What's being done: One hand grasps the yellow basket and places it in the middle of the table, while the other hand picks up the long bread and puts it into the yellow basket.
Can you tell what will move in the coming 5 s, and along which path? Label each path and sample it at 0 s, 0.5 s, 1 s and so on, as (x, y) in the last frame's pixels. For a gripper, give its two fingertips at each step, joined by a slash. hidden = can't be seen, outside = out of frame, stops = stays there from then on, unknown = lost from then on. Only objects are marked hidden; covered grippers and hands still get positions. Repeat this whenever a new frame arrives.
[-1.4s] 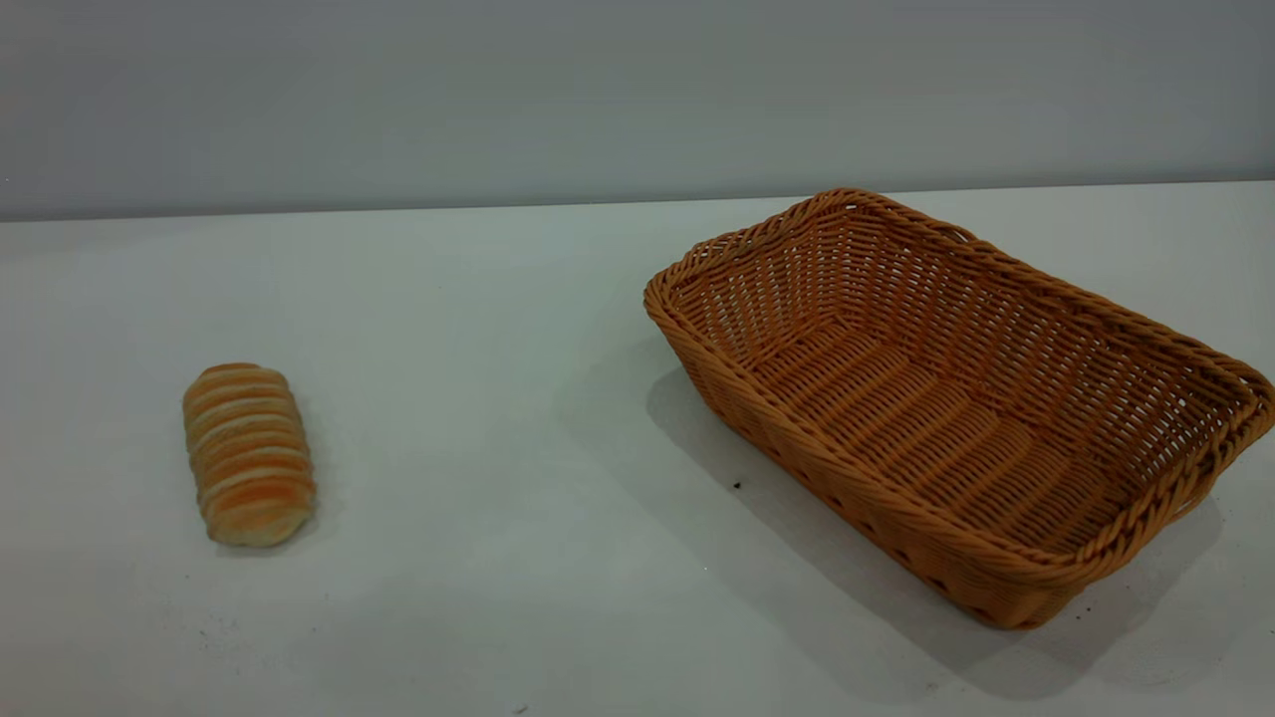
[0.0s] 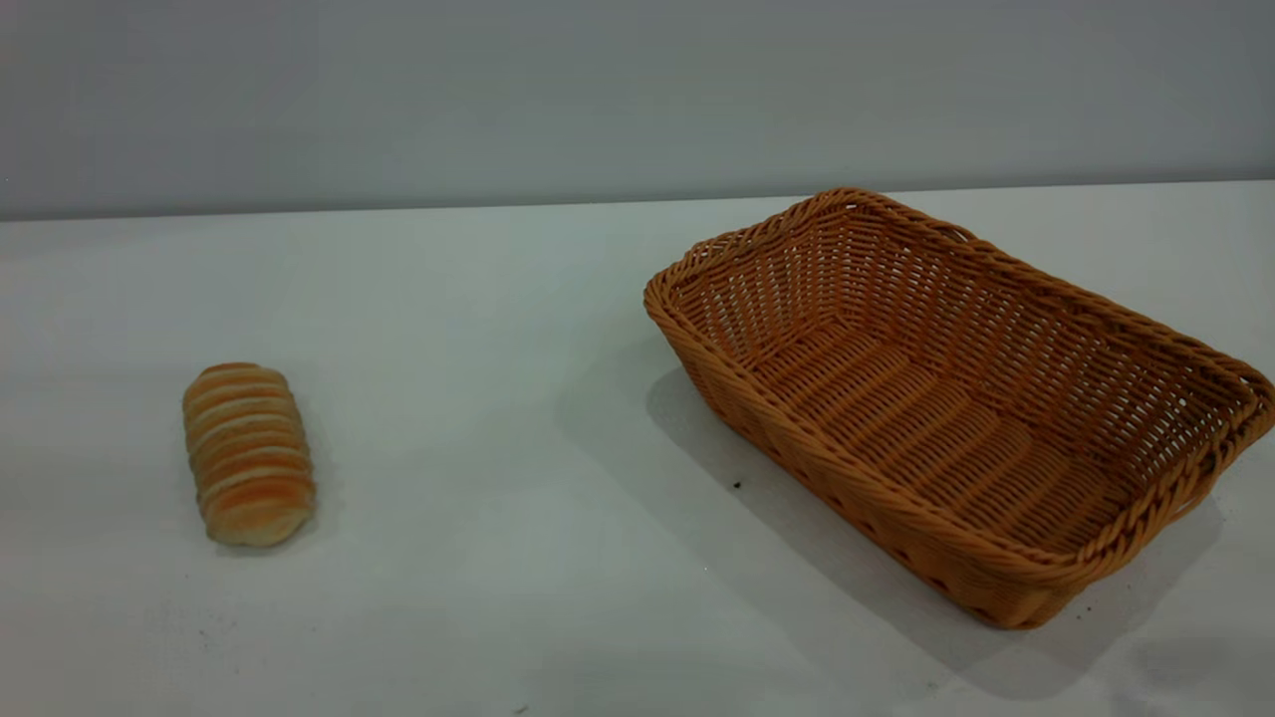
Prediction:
yellow-brown wicker basket: (952, 408) (952, 408) (952, 408) (952, 408) (925, 420) (847, 439) (714, 441) (628, 443) (663, 446) stops
robot's left gripper: outside outside outside outside outside outside outside outside outside outside/(60, 363) (113, 365)/(200, 350)
robot's right gripper: outside (1146, 391)/outside (1133, 430)/(1258, 456) (1149, 463)/(1270, 499) (1133, 521)/(1193, 543) (1082, 449)/(1090, 452) (863, 410)/(871, 412) (821, 409)/(903, 415) (916, 403)/(1007, 386) (893, 253)/(975, 251) (942, 80)/(1027, 92)

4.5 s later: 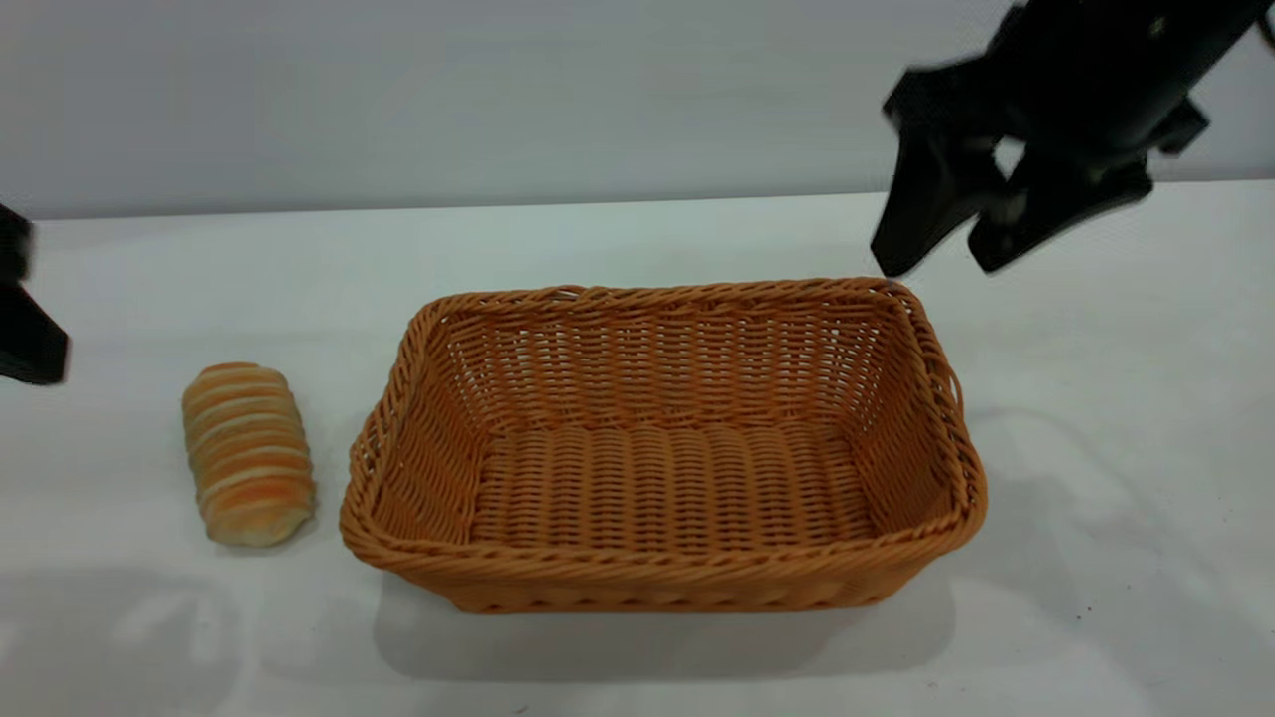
long striped bread: (249, 454) (249, 454) (249, 454) (233, 412) (207, 342) (392, 360) (602, 397) (636, 457) stops
robot's left gripper: outside/(54, 360) (107, 364)/(195, 349) (213, 424)/(288, 413) (255, 453)/(276, 451) (211, 367)/(220, 367) (428, 227)/(437, 226) (600, 382)/(616, 383) (583, 302)/(656, 316) outside (82, 44)/(143, 40) outside
robot's right gripper: (894, 260)/(976, 258) (938, 87)/(1023, 98) outside outside outside outside outside outside outside outside outside

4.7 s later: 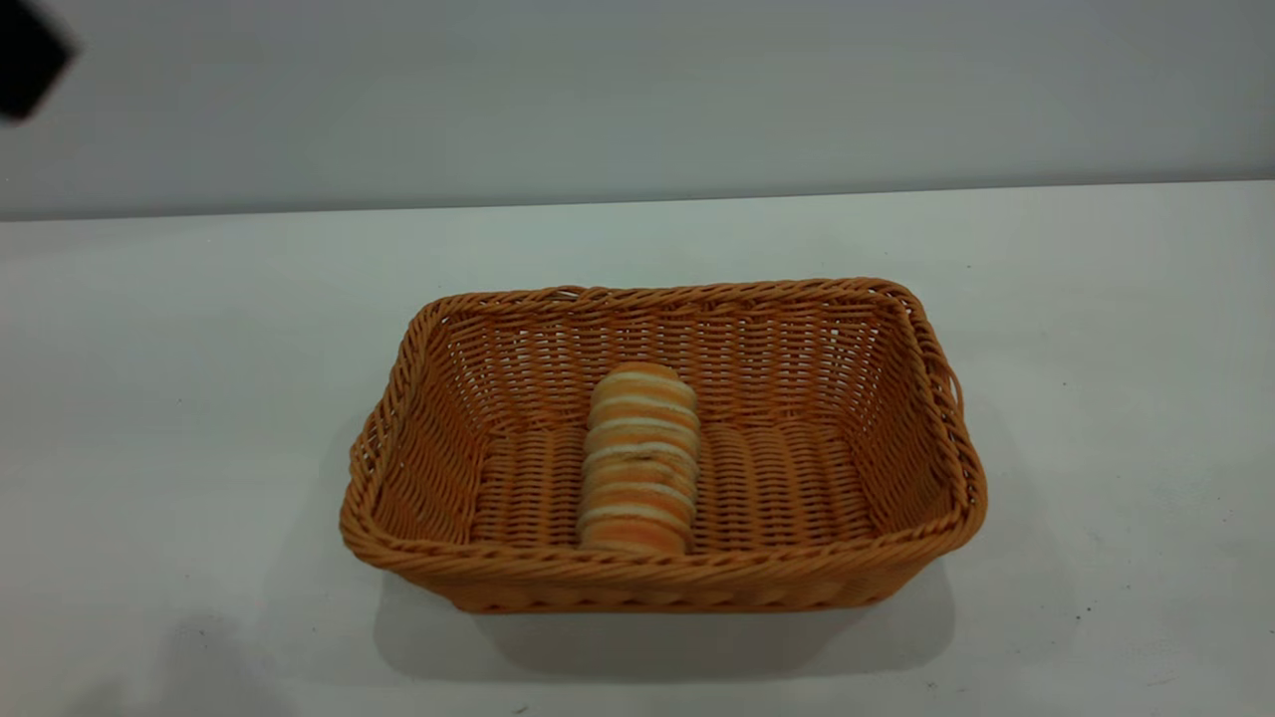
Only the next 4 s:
robot's left gripper: outside/(16, 98) outside outside outside outside outside stops

